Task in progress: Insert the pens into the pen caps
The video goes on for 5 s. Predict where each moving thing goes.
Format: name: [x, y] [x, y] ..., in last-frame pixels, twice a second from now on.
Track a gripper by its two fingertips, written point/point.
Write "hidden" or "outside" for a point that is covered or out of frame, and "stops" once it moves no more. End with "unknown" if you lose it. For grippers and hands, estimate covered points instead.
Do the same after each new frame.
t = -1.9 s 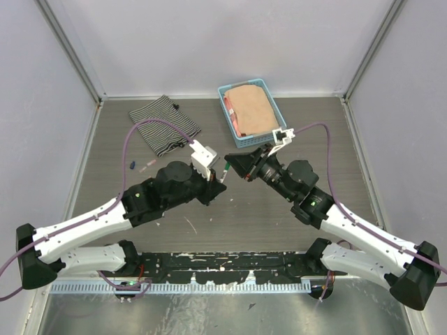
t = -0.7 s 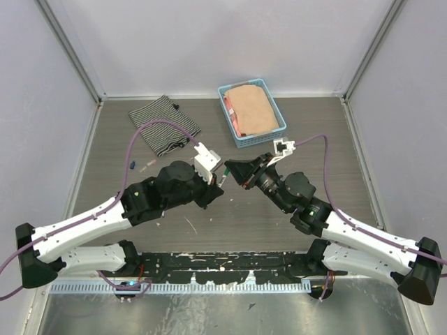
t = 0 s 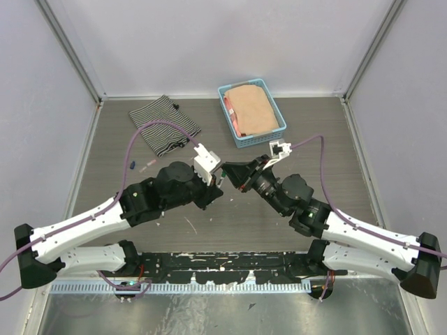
white marker with dark green cap: [221, 181] [224, 179] [211, 157] [210, 167] [214, 174] [219, 174] [223, 177] [224, 178] [223, 178] [221, 178] [220, 181]
robot's left gripper: [220, 188]/[221, 188] [225, 183]/[226, 184] [216, 164]/[217, 164] [216, 176]/[217, 177] [220, 182]/[220, 183] [223, 183]/[224, 183] [226, 185]/[226, 186] [227, 186]/[227, 187] [227, 186]/[227, 187] [223, 185]/[224, 186] [220, 188]/[221, 189]
robot's right gripper: [220, 167]/[223, 166] [226, 161]/[229, 160] [240, 172]/[250, 168] [249, 178]/[259, 173] [254, 178]/[264, 173] [253, 169]/[268, 162] [229, 158]/[243, 150] [222, 160]/[231, 155] [223, 159]/[224, 158] [217, 161]/[220, 160] [218, 166]/[220, 165]

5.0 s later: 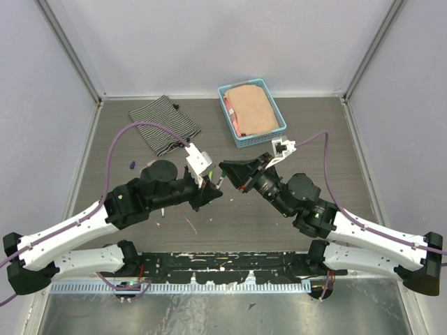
white marker with dark green cap: [220, 181] [220, 180] [218, 176] [214, 173] [209, 175] hidden [217, 185] stops
robot's left gripper: [221, 188]/[221, 189] [219, 189]/[220, 189] [221, 181]/[221, 182] [213, 184]/[214, 184] [209, 185]/[210, 186] [217, 190]/[218, 190] stops
robot's right gripper: [218, 166]/[220, 165] [219, 166]/[221, 165] [214, 168]/[222, 164] [229, 170]/[244, 163] [249, 165]/[267, 163] [260, 168]/[277, 169] [262, 172]/[279, 172] [260, 175]/[277, 175] stops

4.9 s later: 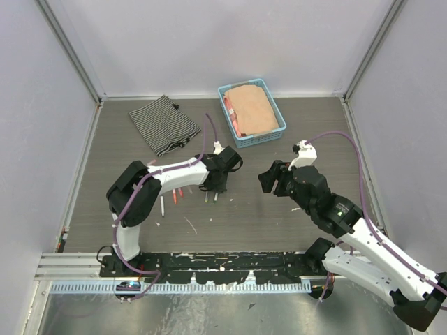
orange pen: hidden hidden hidden [145, 194] [145, 194] [145, 194] [145, 194] [145, 194] [155, 187] [171, 174] [195, 174]
robot's left gripper: [216, 190]/[218, 190] [215, 190]/[219, 190] [214, 187]/[220, 188] [197, 168]/[203, 168] [154, 179]/[161, 177] [135, 190]/[146, 186] [139, 193]/[150, 189] [141, 191]/[148, 188] [144, 188]/[145, 187] [160, 167]/[161, 166] [196, 165]/[197, 165]
robot's right gripper: [260, 175]/[276, 176] [260, 176]/[276, 176] [260, 176]/[276, 176] [260, 176]/[277, 176] [258, 177]/[275, 177] [255, 179]/[272, 179] [255, 179]/[271, 178] [255, 180]/[271, 179] [256, 180]/[272, 179] [265, 170]/[289, 168] [265, 168]/[290, 160]

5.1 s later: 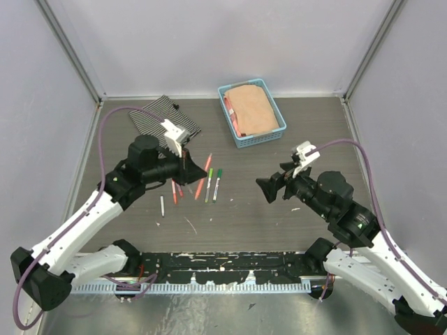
orange pen: [203, 177] [219, 184] [217, 182] [219, 187] [225, 190] [226, 191] [226, 192] [226, 192] [227, 191] [227, 191] [223, 191]
robot's left gripper: [205, 172]/[206, 173] [222, 180]/[223, 181] [219, 178]/[219, 179] [222, 183]/[222, 184] [228, 186]/[228, 187] [229, 187]/[230, 188] [229, 188]/[230, 188] [230, 188]/[230, 189] [230, 187]/[231, 188] [230, 187]/[231, 188] [225, 187]/[226, 188]
robot's right gripper: [256, 179]/[279, 165] [245, 191]/[263, 170] [241, 193]/[255, 167] [240, 189]/[253, 161] [240, 192]/[249, 161] [232, 200]/[239, 169] [231, 201]/[237, 171] [231, 200]/[238, 170] [233, 196]/[242, 166] [237, 192]/[248, 162] [243, 192]/[256, 161]

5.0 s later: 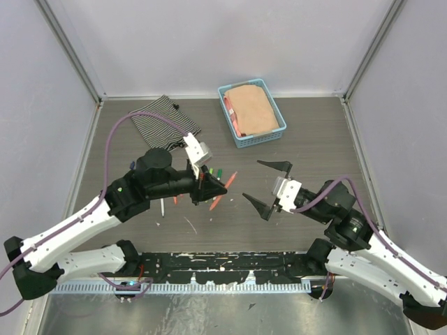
robot's left gripper: [226, 188]/[226, 189] [226, 186]/[227, 187] [231, 184]/[232, 185] [235, 182]/[236, 182] [228, 182]/[230, 182] [225, 182]/[226, 182] [224, 182]/[226, 182] [224, 181]/[230, 181] [209, 164]/[218, 165] [169, 176]/[177, 175] [158, 190]/[165, 189]
robot's right gripper: [242, 192]/[256, 161] [245, 193]/[259, 162] [241, 188]/[255, 158] [264, 169]/[291, 155] [262, 169]/[289, 157] [251, 177]/[276, 164] [250, 182]/[273, 168] [251, 185]/[274, 171] [258, 179]/[284, 169] [250, 180]/[275, 170] [247, 182]/[271, 172]

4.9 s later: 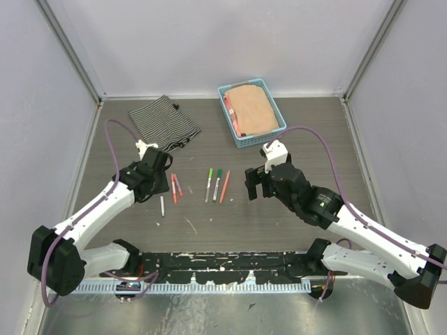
short white pen: [162, 206] [162, 206] [162, 206] [162, 206] [164, 205] [166, 196] [178, 186] [198, 183] [211, 180] [195, 190] [193, 201]
robot's left gripper: [158, 187]/[165, 186] [157, 198]/[164, 196] [158, 203]/[165, 202] [158, 206]/[165, 204] [163, 202]/[165, 202] [163, 197]/[164, 196] [179, 180]/[180, 180] [200, 179]/[201, 179] [211, 176]/[212, 176] [195, 185]/[196, 185] [192, 197]/[194, 197]
robot's right gripper: [247, 182]/[271, 172] [247, 181]/[272, 171] [247, 181]/[272, 172] [247, 182]/[272, 175] [248, 180]/[274, 174] [250, 178]/[276, 172] [246, 175]/[271, 171] [229, 184]/[250, 180] [225, 186]/[241, 182] [234, 185]/[252, 184] [237, 186]/[256, 185]

